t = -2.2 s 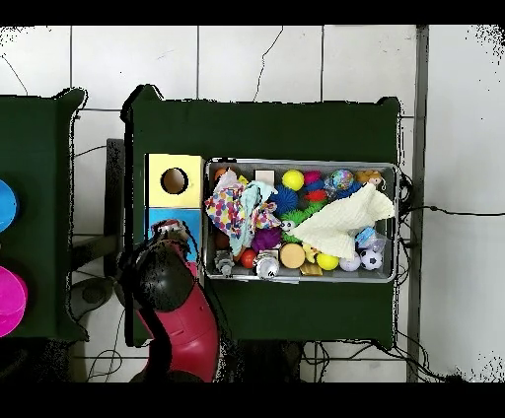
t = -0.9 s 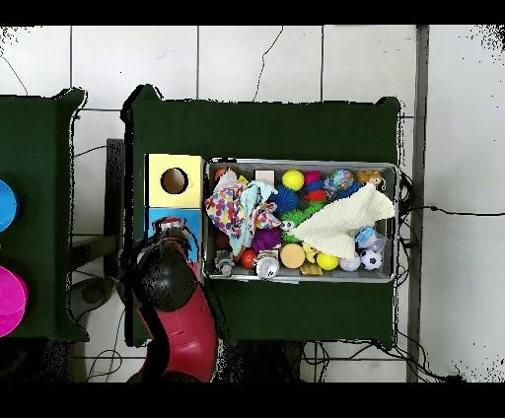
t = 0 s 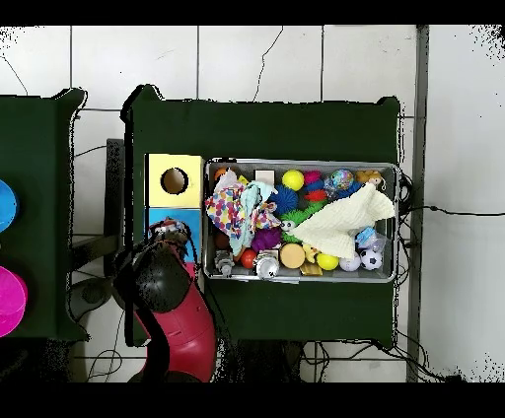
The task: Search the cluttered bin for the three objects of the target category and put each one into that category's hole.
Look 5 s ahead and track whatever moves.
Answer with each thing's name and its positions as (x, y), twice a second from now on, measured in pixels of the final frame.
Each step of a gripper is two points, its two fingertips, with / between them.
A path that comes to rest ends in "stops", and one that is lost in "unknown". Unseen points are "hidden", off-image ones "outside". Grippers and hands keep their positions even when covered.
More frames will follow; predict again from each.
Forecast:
gripper: (175, 225)/(180, 239) (176, 225)/(182, 240) (187, 229)/(194, 244) (222, 227)/(229, 243) (256, 224)/(261, 241) (302, 237)/(305, 255) (335, 256)/(336, 274) (353, 263)/(353, 280) (359, 265)/(361, 281) (353, 265)/(357, 280) (364, 249)/(369, 264)

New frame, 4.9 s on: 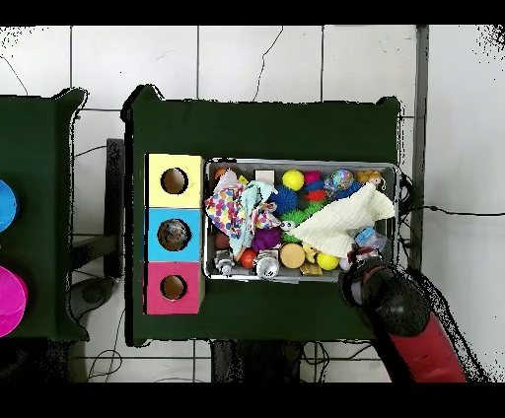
gripper: (361, 252)/(366, 267) (377, 234)/(383, 249) (397, 226)/(402, 242) (400, 221)/(405, 236) (399, 219)/(404, 234) (402, 214)/(407, 229) (407, 211)/(412, 226) (405, 210)/(410, 225) (391, 217)/(396, 232) (379, 224)/(384, 239) (386, 234)/(390, 248)

